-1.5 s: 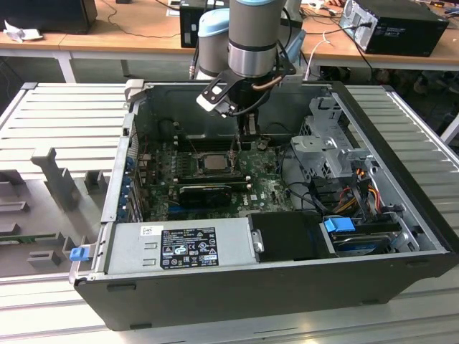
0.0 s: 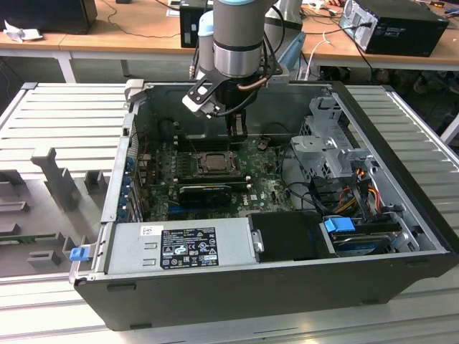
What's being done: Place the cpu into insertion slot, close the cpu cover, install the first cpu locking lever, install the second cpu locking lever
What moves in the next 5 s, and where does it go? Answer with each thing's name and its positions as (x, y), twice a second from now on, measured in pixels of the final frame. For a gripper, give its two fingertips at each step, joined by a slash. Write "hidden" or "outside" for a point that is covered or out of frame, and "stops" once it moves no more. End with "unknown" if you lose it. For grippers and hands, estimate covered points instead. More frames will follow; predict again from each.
gripper: (233, 150)/(233, 150) (232, 151)/(232, 150) (231, 151)/(231, 151) (229, 151)/(229, 151) (228, 151)/(228, 151) (226, 151)/(226, 151) (223, 153)/(223, 153) (219, 154)/(219, 154) stops

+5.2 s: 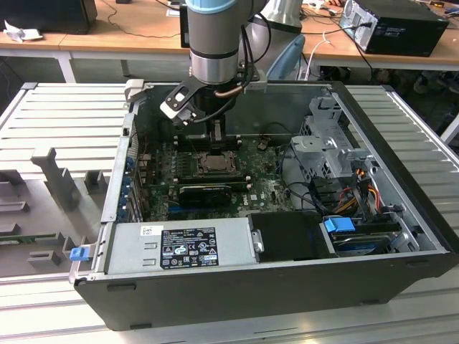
gripper: (215, 155)/(215, 155) (214, 155)/(214, 155) (214, 155)/(214, 155) (214, 154)/(214, 154) (214, 152)/(214, 152) (214, 152)/(214, 151) (214, 150)/(214, 150) (214, 147)/(214, 147) (215, 144)/(215, 144) stops

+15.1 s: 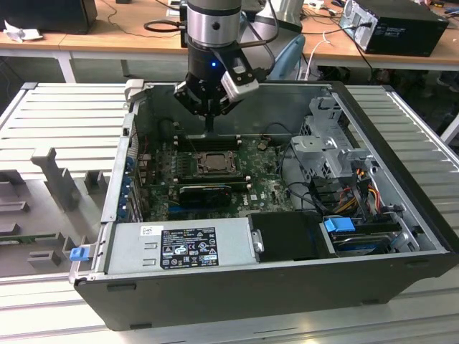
gripper: (209, 130)/(208, 130) (208, 130)/(208, 130) (208, 131)/(208, 131) (202, 132)/(202, 132) (201, 134)/(201, 134) (202, 136)/(201, 136) (201, 137)/(201, 137) (200, 137)/(200, 137) (198, 137)/(197, 138) stops

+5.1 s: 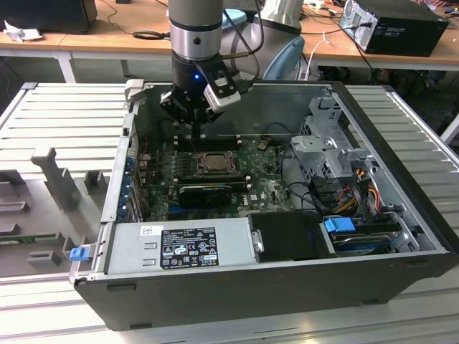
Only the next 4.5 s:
gripper: (196, 138)/(196, 138) (196, 138)/(195, 138) (194, 138)/(193, 138) (186, 139)/(186, 139) (180, 141)/(180, 141) (179, 141)/(179, 141) (179, 138)/(179, 138) stops

